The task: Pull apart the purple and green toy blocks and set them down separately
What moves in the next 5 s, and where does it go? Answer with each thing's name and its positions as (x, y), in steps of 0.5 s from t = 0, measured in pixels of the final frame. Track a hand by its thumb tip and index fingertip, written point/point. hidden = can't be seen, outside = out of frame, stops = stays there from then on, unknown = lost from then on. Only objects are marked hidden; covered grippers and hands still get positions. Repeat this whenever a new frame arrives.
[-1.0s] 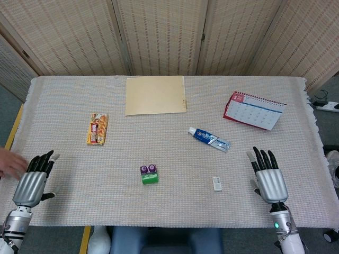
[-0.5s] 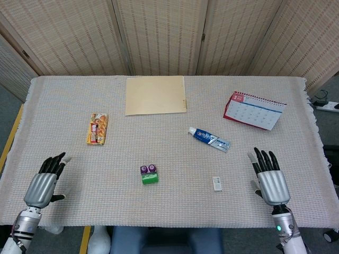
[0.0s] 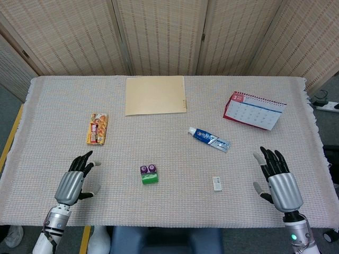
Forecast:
purple toy block: (148, 169) (148, 169) (148, 169) (148, 169) (147, 169) (141, 166) (138, 162) (143, 163) (148, 161) (151, 163) (154, 164)
green toy block: (150, 177) (150, 177) (150, 177) (150, 177) (149, 177) (143, 174) (141, 169) (148, 169) (153, 168) (156, 170) (158, 172)
left robot hand: (100, 186)/(101, 164) (126, 180)/(125, 161) (138, 178)/(138, 161) (145, 176)/(144, 162) (147, 175)/(146, 164) (141, 171)/(139, 162) (138, 168)/(136, 158) (143, 168)/(141, 158) (148, 168)/(145, 157) (151, 169)/(149, 158) (154, 170)/(151, 160)
right robot hand: (254, 182)/(254, 153) (255, 183)/(255, 152) (260, 181)/(262, 151) (262, 180)/(264, 149) (262, 180)/(264, 149) (249, 181)/(249, 151) (224, 182)/(222, 151) (199, 176)/(194, 147) (175, 178)/(167, 152) (166, 179)/(159, 155) (163, 180)/(158, 158)

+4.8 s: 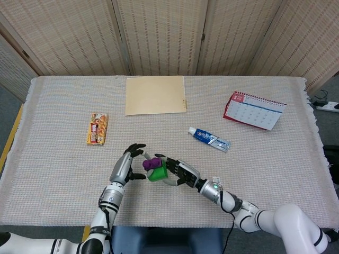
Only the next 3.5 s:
purple toy block: (153, 164) (156, 165) (148, 161) (138, 161) (133, 167) (147, 160) stops
green toy block: (157, 171) (158, 174) (166, 169) (179, 166) (200, 165) (208, 157) stops
left robot hand: (153, 170)/(150, 159) (155, 171)/(153, 160) (148, 167)/(145, 156) (137, 167)/(135, 157) (130, 171)/(131, 159) (136, 175)/(132, 144) (111, 174)/(110, 141) (48, 184)/(40, 151)
right robot hand: (163, 180)/(158, 158) (162, 180)/(158, 158) (170, 177)/(164, 158) (183, 175)/(176, 157) (203, 174)/(197, 156) (213, 170)/(207, 144) (229, 170)/(221, 142) (257, 171)/(253, 143)

